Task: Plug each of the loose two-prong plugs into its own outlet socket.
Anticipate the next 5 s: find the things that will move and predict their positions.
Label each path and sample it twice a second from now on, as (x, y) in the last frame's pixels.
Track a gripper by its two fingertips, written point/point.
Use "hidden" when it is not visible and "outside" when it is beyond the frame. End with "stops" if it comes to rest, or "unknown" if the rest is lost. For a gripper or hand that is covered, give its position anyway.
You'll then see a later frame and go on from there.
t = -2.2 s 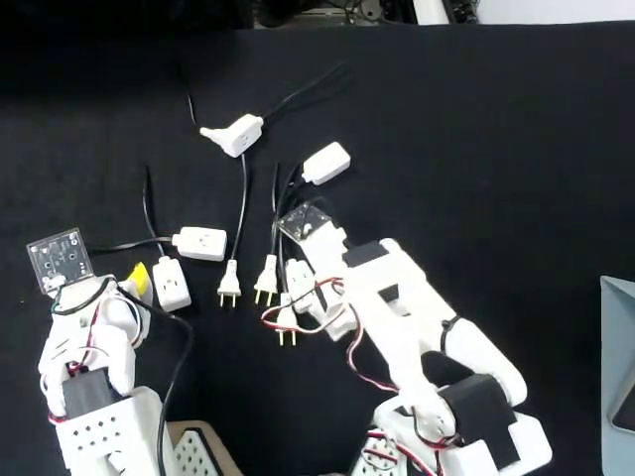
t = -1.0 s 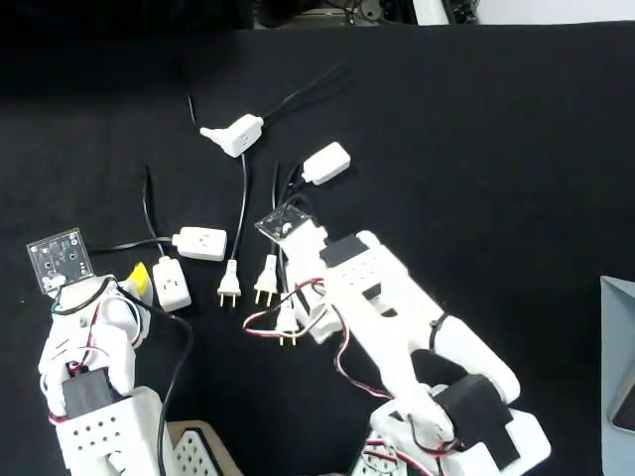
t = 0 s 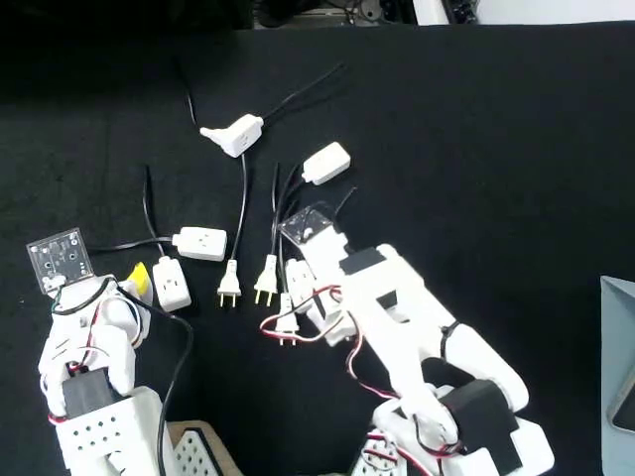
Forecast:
white two-prong plug with black cord: hidden hidden hidden (345, 292) (345, 295) (346, 300) (348, 302) (348, 302) (348, 302) (338, 295) (314, 277)
left gripper: (107, 277)/(141, 263) (107, 277)/(141, 263) (107, 277)/(141, 263) (107, 277)/(141, 263) (107, 277)/(141, 263) (107, 277)/(141, 263) (107, 277)/(141, 263) (107, 277)/(141, 263) (107, 277)/(141, 263) (113, 271)/(149, 258) (127, 256)/(171, 248)
right gripper: (319, 310)/(338, 298) (330, 308)/(349, 297) (340, 307)/(360, 295) (346, 306)/(366, 295) (346, 306)/(366, 296) (346, 307)/(364, 297) (346, 307)/(361, 298) (346, 306)/(360, 298) (345, 305)/(360, 297) (334, 300)/(349, 291) (308, 289)/(323, 277)

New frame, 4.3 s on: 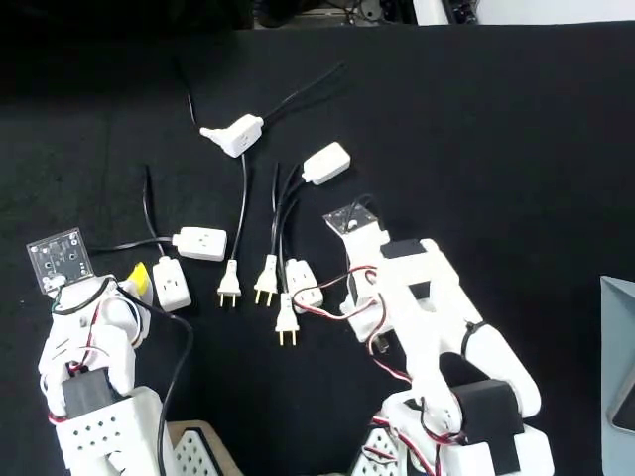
white outlet socket with black cord: (200, 243) (200, 243) (200, 243) (200, 243) (200, 243) (200, 243) (200, 243) (200, 243) (201, 243) (207, 242) (213, 241)
white outlet socket with black cord: (171, 283) (171, 283) (171, 283) (171, 283) (171, 283) (171, 283) (171, 283) (166, 283) (150, 285) (163, 281) (176, 277)
white two-prong plug with black cord: (348, 302) (323, 284) (299, 266) (261, 279) hidden (272, 277) (272, 277) (272, 279) (274, 278) (282, 273) (291, 269)
left gripper: (107, 277)/(141, 263) (121, 262)/(162, 252) (135, 248)/(183, 241) (170, 242)/(221, 241) (203, 253)/(249, 275) (124, 255)/(174, 244) (121, 282)/(173, 287) (142, 273)/(191, 272) (140, 271)/(177, 267) (158, 269)/(197, 268) (175, 266)/(217, 269)
right gripper: (344, 304)/(359, 297) (318, 293)/(333, 283) (292, 282)/(308, 269) (254, 295)/(270, 280) (245, 305)/(260, 290) (259, 289)/(276, 274) (259, 289)/(276, 274) (260, 290)/(277, 275) (262, 288)/(279, 274) (270, 282)/(287, 268) (278, 276)/(296, 262)

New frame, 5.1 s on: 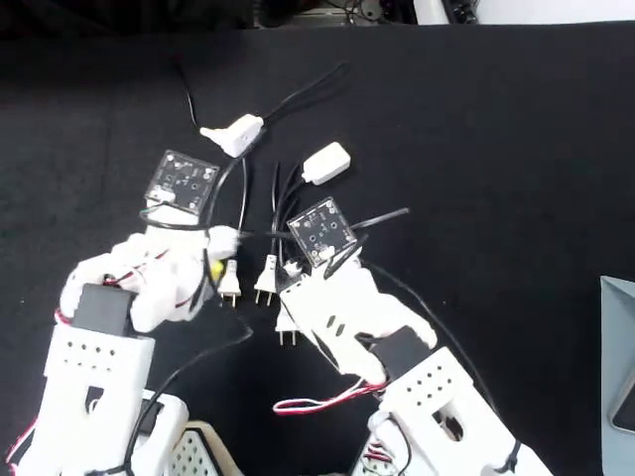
white outlet socket with black cord: (214, 241) (220, 241) (225, 242) (227, 242) (227, 242) (230, 237) (227, 222) (228, 217) (228, 215) (218, 216) (202, 237)
white outlet socket with black cord: (179, 276) hidden hidden (69, 278) stops
white two-prong plug with black cord: (293, 268) (298, 262) (304, 257) stops
left gripper: (179, 266)/(221, 269) (163, 255)/(205, 259) (147, 245)/(188, 250) (179, 230)/(207, 247) (216, 224)/(228, 255) (223, 221)/(232, 253) (221, 208)/(235, 240) (223, 203)/(242, 238) (223, 201)/(246, 235) (213, 197)/(239, 223) (196, 220)/(222, 244)
right gripper: (280, 275)/(298, 261) (286, 268)/(305, 256) (291, 261)/(312, 251) stops

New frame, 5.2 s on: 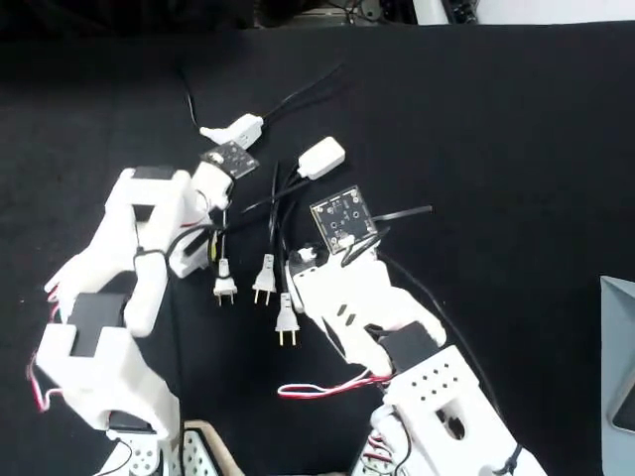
white outlet socket with black cord: (193, 250) (192, 267) (192, 267) hidden hidden hidden hidden hidden hidden (190, 153) (190, 153)
white two-prong plug with black cord: (307, 255) (303, 255) (251, 262) hidden hidden hidden hidden hidden hidden (183, 150) (183, 150)
left gripper: (187, 233)/(213, 258) (178, 251)/(209, 273) (117, 269)/(160, 269) (89, 278)/(131, 265) (84, 280)/(123, 264) stops
right gripper: (294, 259)/(315, 249) (290, 259)/(311, 249) (238, 268)/(258, 255) (194, 267)/(211, 253) (180, 268)/(195, 253) (181, 272)/(196, 257) (181, 256)/(196, 241) (181, 204)/(196, 189) (181, 170)/(197, 155) (205, 225)/(225, 207) (219, 274)/(240, 256)

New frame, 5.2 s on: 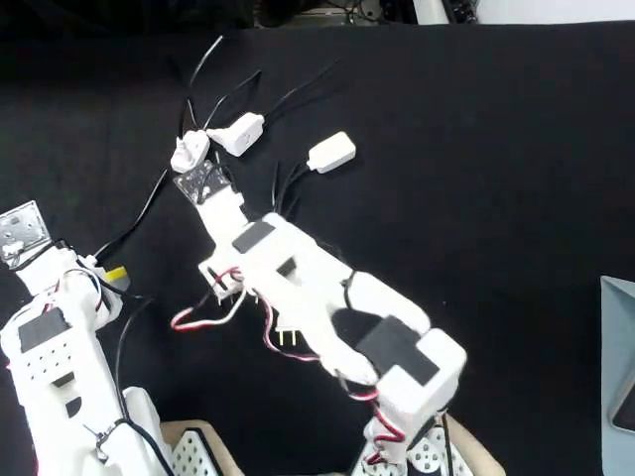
white two-prong plug with black cord: (224, 280) (224, 280) (224, 280) (224, 280) (224, 280) (224, 280) (224, 280) (247, 293) (275, 310) (303, 327) (327, 335)
right gripper: (218, 283)/(240, 266) (210, 290)/(232, 274) (206, 290)/(228, 274) (203, 291)/(225, 275) (212, 292)/(233, 276) (217, 290)/(235, 275) (215, 292)/(231, 277) (238, 304)/(253, 290) (267, 319)/(282, 304) (297, 334)/(312, 319) (326, 318)/(348, 301)

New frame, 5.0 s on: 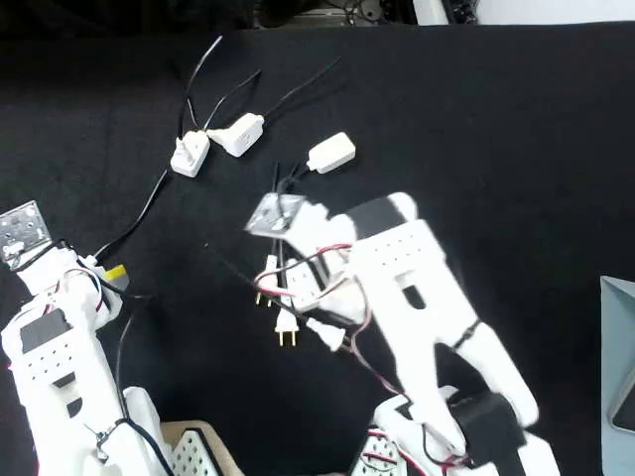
white two-prong plug with black cord: (327, 335) (327, 338) hidden hidden (325, 357) (330, 326) (335, 296) hidden hidden hidden hidden
white two-prong plug with black cord: (287, 317) (287, 317) (287, 317) (287, 317) (287, 317) (282, 300) (277, 283) (279, 282) (280, 281) (282, 281) hidden
right gripper: (326, 318)/(348, 301) (355, 325)/(377, 309) (322, 354)/(343, 335) (322, 358)/(339, 342) (321, 363)/(335, 348) (322, 333)/(336, 318) (322, 302)/(337, 289) (322, 305)/(338, 291) (322, 307)/(338, 293) (321, 309)/(337, 294) (316, 308)/(332, 294)

